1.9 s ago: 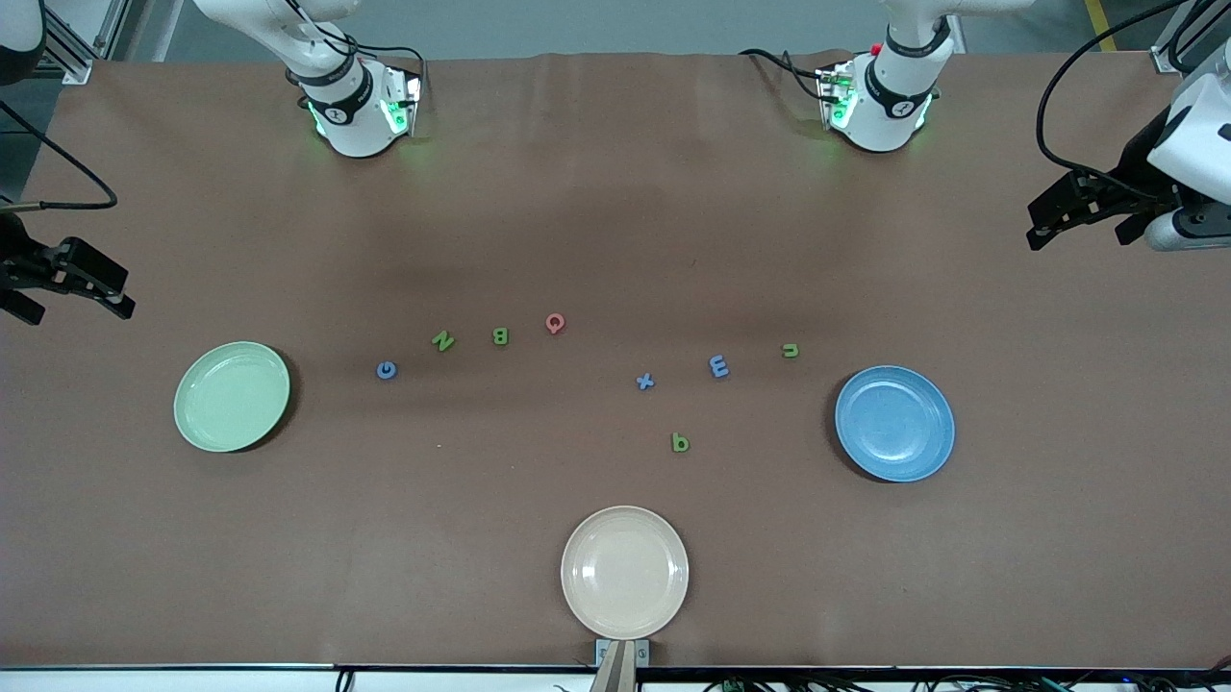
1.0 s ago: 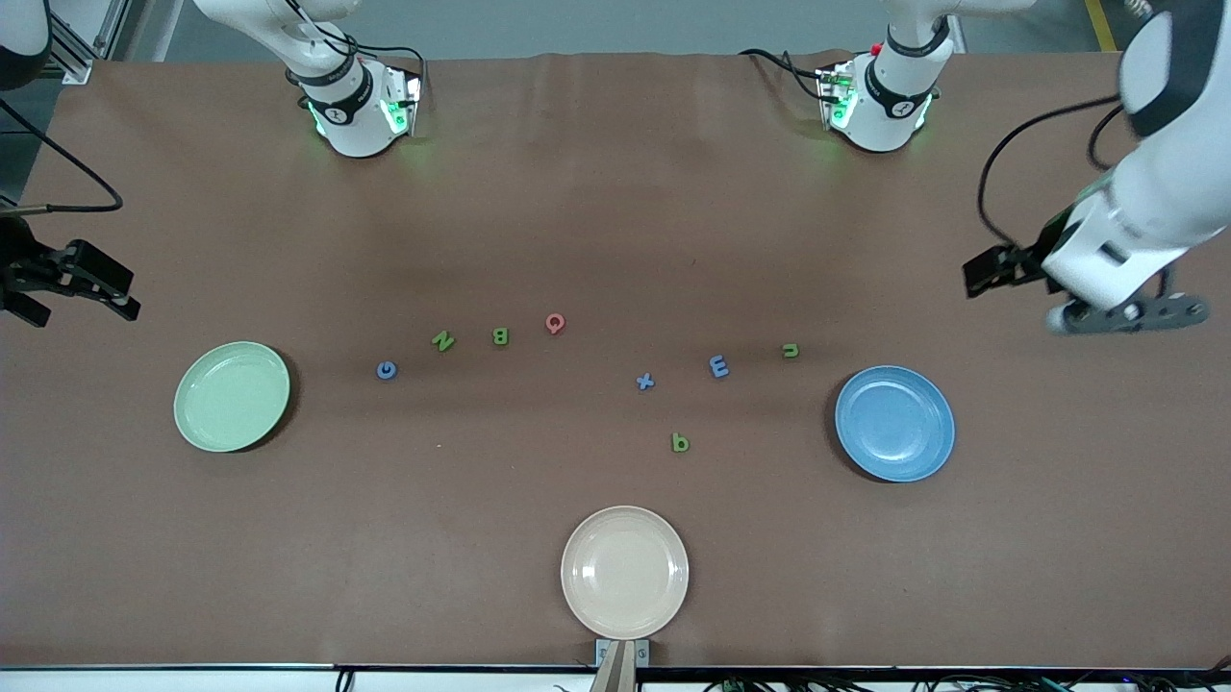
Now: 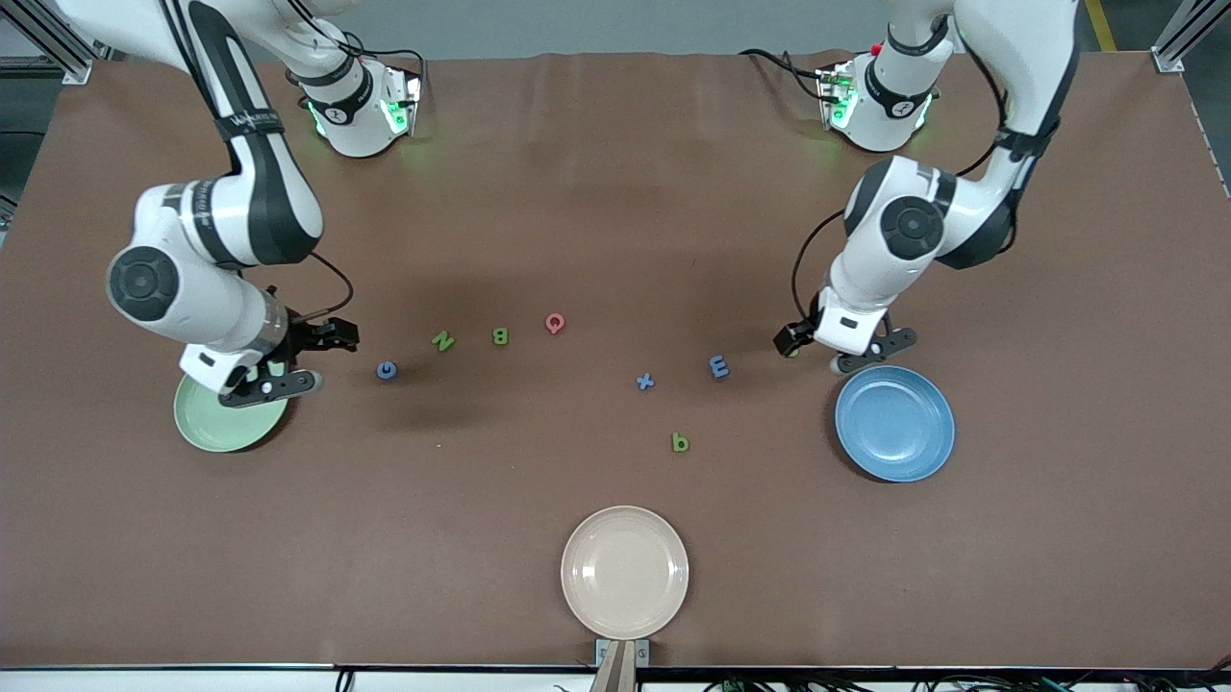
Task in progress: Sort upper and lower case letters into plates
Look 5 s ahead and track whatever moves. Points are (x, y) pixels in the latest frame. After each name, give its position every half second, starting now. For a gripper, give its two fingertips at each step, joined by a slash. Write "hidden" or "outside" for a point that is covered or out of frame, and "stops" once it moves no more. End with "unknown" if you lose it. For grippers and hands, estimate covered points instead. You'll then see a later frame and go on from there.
blue letter G: (387, 369) (387, 369) (387, 369) hidden hidden hidden hidden hidden hidden hidden (248, 379)
green letter u: (791, 350) hidden hidden hidden hidden hidden hidden hidden (921, 415) stops
robot's left gripper: (785, 351)/(829, 332) (779, 351)/(818, 338) (780, 352)/(808, 343) (789, 356)/(802, 351) (915, 383)/(928, 373) (916, 407)/(927, 398) (898, 426)/(926, 403) (819, 419)/(860, 389) (741, 385)/(783, 356) (710, 378)/(749, 352) (704, 375)/(734, 356)
robot's right gripper: (297, 359)/(352, 346) (342, 357)/(393, 348) (361, 363)/(408, 354) (366, 373)/(405, 366) (370, 374)/(402, 369) (375, 374)/(397, 370) (378, 374)/(395, 371) (320, 369)/(338, 364) (232, 378)/(250, 372) stops

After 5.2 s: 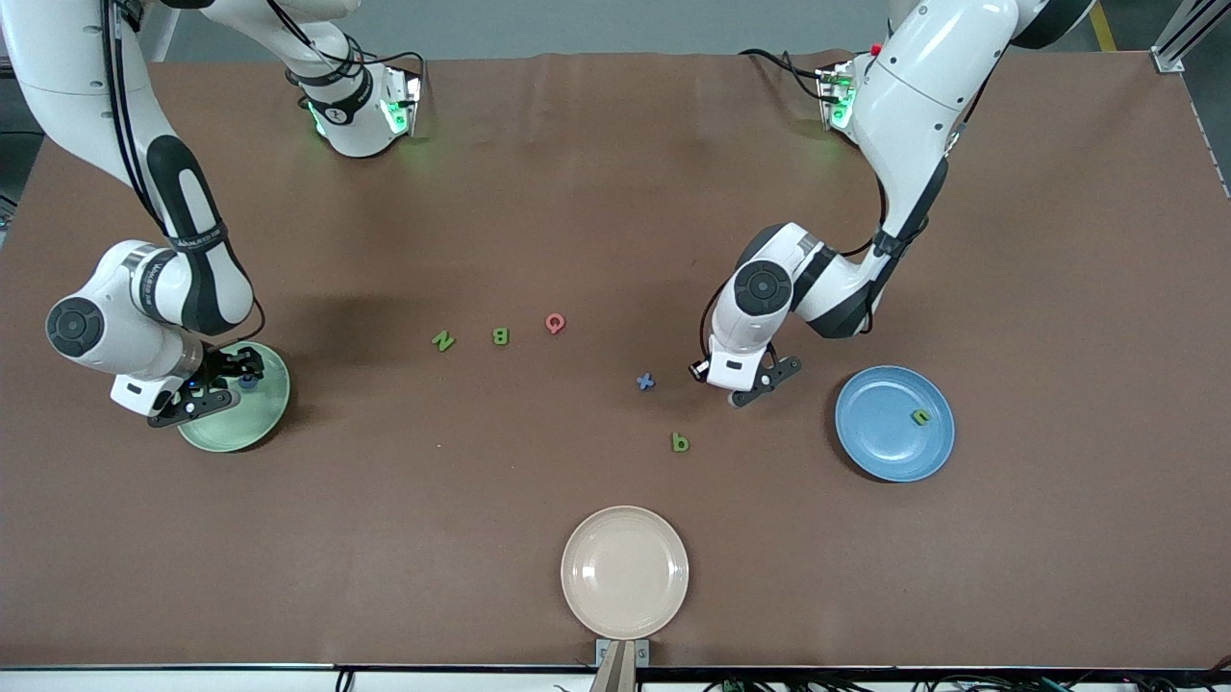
robot's left gripper: (708, 375)/(728, 363) (782, 416)/(793, 408) (906, 425)/(918, 416) (881, 431)/(912, 409) (756, 434)/(792, 399) (680, 436)/(715, 418) (672, 443)/(704, 437) (664, 444)/(690, 440) (670, 443)/(685, 441) (683, 448)/(698, 445) (789, 448)/(804, 443)
robot's right gripper: (226, 385)/(258, 375) (231, 370)/(282, 363) (312, 328)/(363, 339) (402, 308)/(446, 331) (423, 321)/(462, 345) (427, 329)/(458, 349) (433, 334)/(453, 346) (438, 336)/(451, 344) (420, 320)/(435, 329) (304, 345)/(322, 350) (235, 378)/(254, 378)

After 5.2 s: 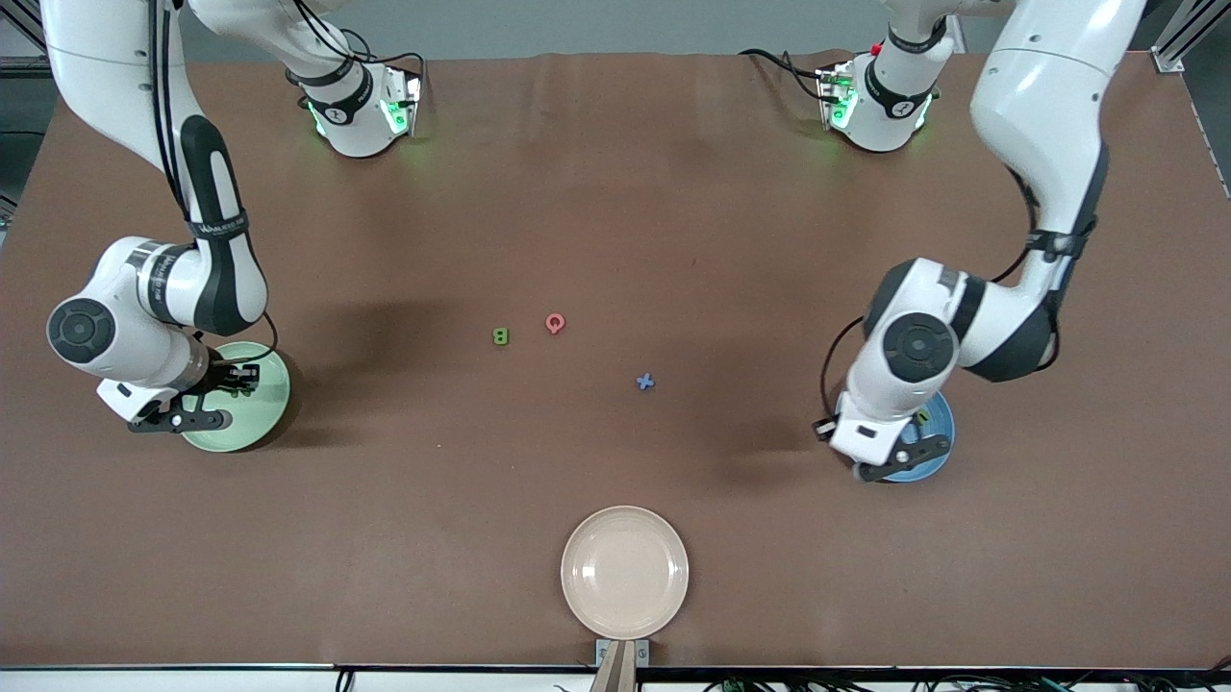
robot's left gripper: (837, 436)/(852, 430) (876, 413)/(900, 403) (795, 419)/(844, 398) (662, 395)/(706, 373) (632, 398)/(665, 383) (638, 398)/(662, 388) (635, 396)/(660, 385) (635, 395)/(658, 385) (634, 392)/(653, 383) (644, 390)/(656, 384) (715, 433)/(728, 424)
robot's right gripper: (232, 387)/(251, 386) (253, 393)/(271, 391) (254, 392)/(272, 390) (243, 381)/(288, 375) (280, 345)/(331, 327) (379, 320)/(432, 303) (434, 320)/(485, 306) (458, 328)/(505, 315) (475, 332)/(511, 322) (486, 334)/(519, 326) (493, 336)/(516, 331)

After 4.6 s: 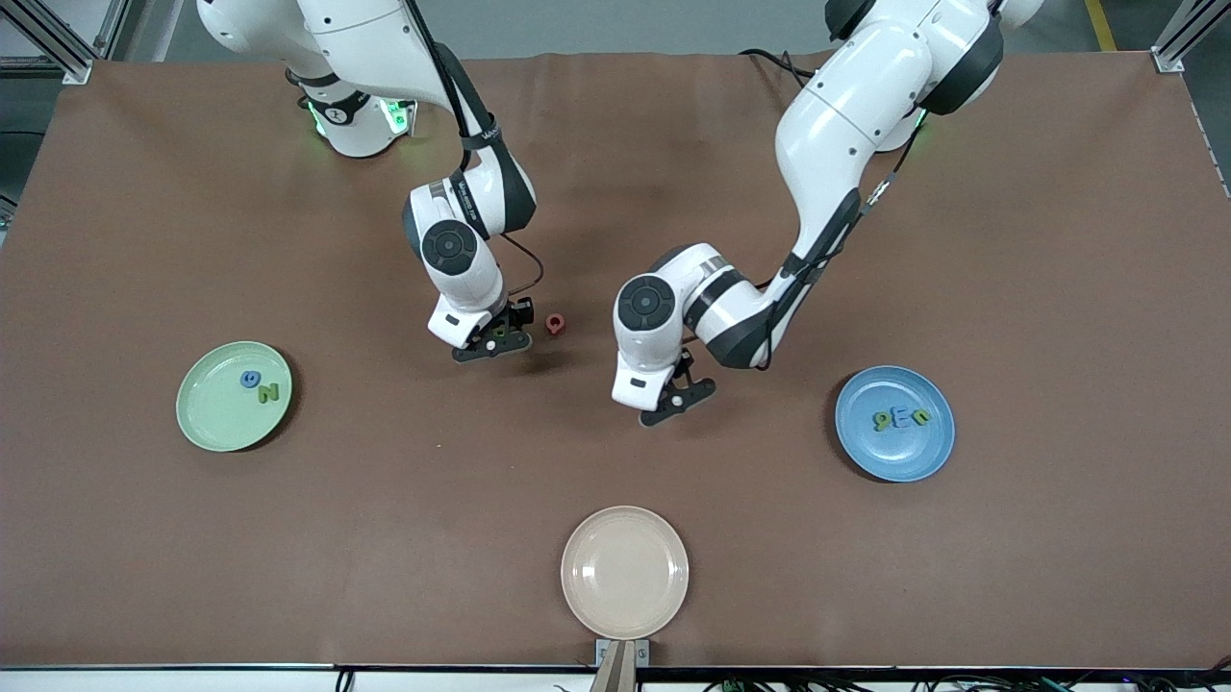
robot's left gripper: (650, 393)/(663, 386) (738, 438)/(751, 428) (856, 447)/(869, 437) (903, 444)/(916, 435) (873, 452)/(912, 421) (930, 461)/(979, 422) (1011, 426)/(1072, 388) (1083, 378)/(1160, 357) (1146, 314)/(1229, 295) (1128, 276)/(1210, 262) (1132, 270)/(1214, 256)
robot's right gripper: (486, 335)/(519, 327) (497, 336)/(514, 332) (495, 335)/(509, 332) (400, 357)/(416, 352) (259, 389)/(274, 381) (203, 389)/(219, 382) (216, 390)/(231, 383) (206, 398)/(240, 382) (242, 381)/(291, 361) (366, 336)/(419, 331) (482, 302)/(534, 307)

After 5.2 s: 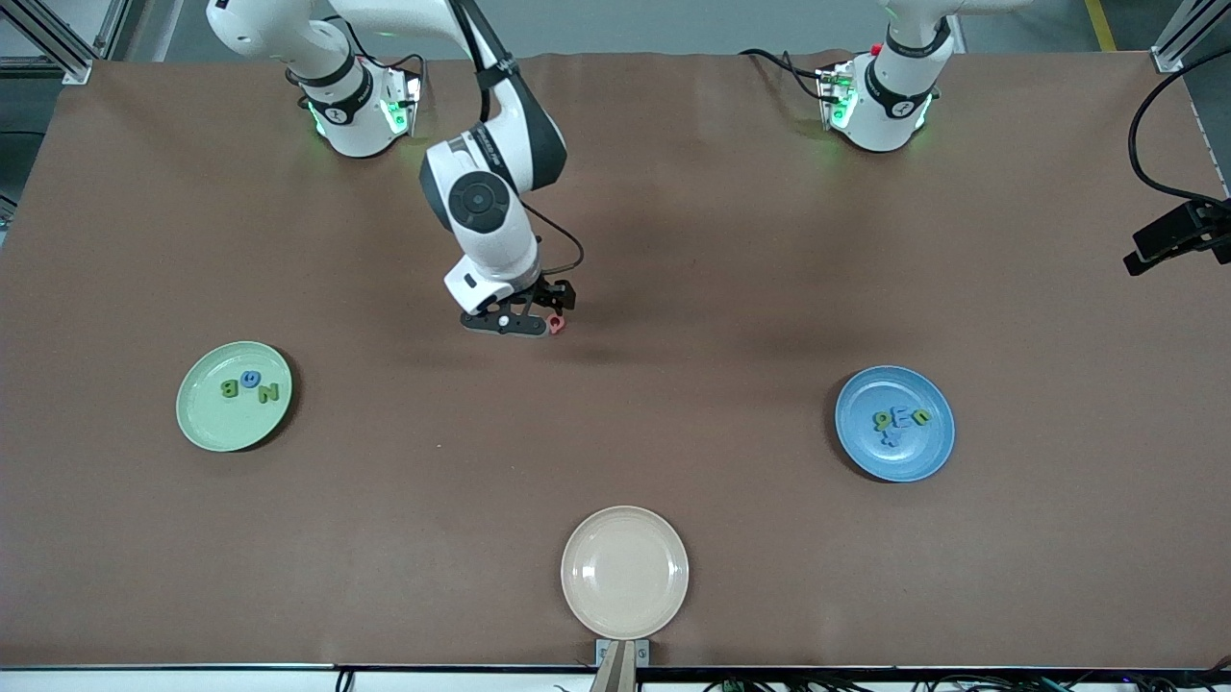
red letter Q: (554, 323) (554, 323) (554, 323) hidden hidden hidden (357, 381) (257, 402) stops
robot's left gripper: (1129, 270)/(1212, 259) (1127, 270)/(1211, 263) (1125, 267)/(1208, 261) (1101, 259)/(1183, 255) (1037, 262)/(1118, 260) (1024, 261)/(1104, 261) (1029, 262)/(1109, 260) (1032, 265)/(1112, 262) (1033, 270)/(1112, 266) (1036, 270)/(1116, 266) (1043, 271)/(1123, 266)
robot's right gripper: (508, 304)/(559, 309) (528, 315)/(574, 320) (536, 319)/(573, 324) (545, 319)/(572, 322) (551, 320)/(569, 322) (507, 331)/(527, 333) (328, 381)/(349, 376) (250, 406)/(269, 397) (240, 407)/(258, 397) (232, 411)/(259, 397) (256, 400)/(304, 375)

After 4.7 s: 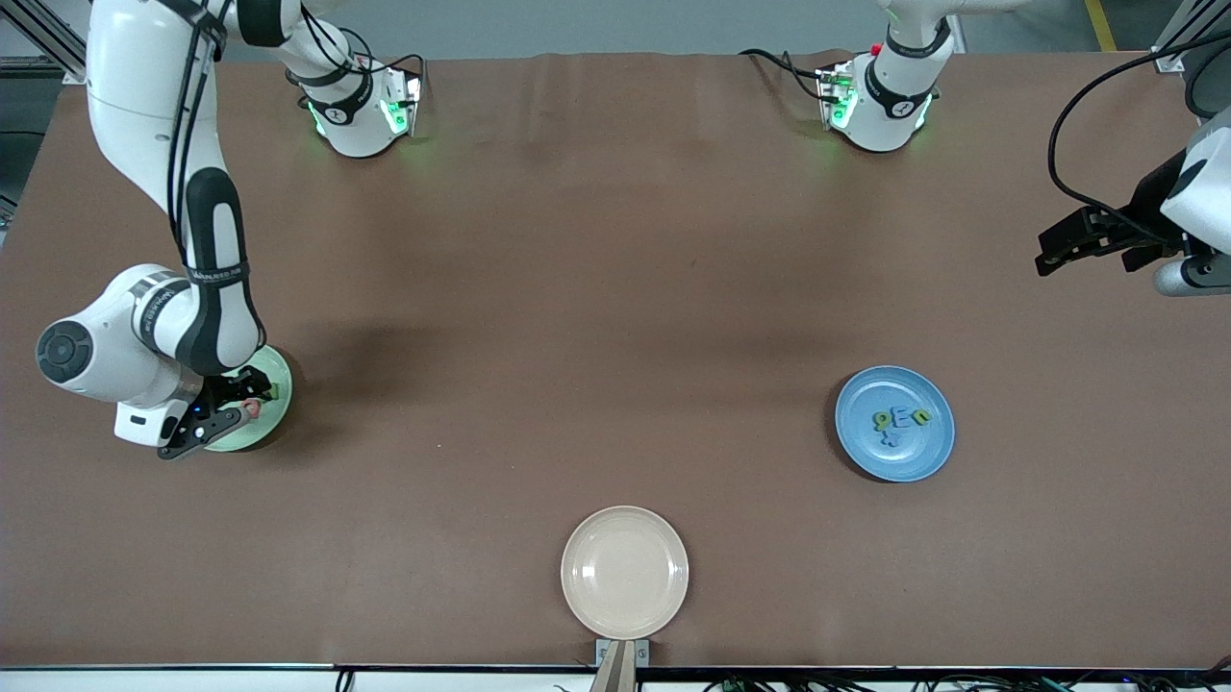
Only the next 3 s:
robot's left gripper: (1040, 271)/(1120, 266) (1046, 272)/(1125, 267) (1050, 272)/(1129, 267) (1046, 271)/(1124, 266) (1044, 257)/(1124, 252) (1048, 233)/(1131, 228) (1043, 230)/(1126, 227)
robot's right gripper: (230, 417)/(268, 396) (268, 384)/(317, 360) (293, 336)/(349, 315) (266, 282)/(330, 262) (193, 281)/(264, 263) (137, 261)/(219, 244) (106, 268)/(190, 261)

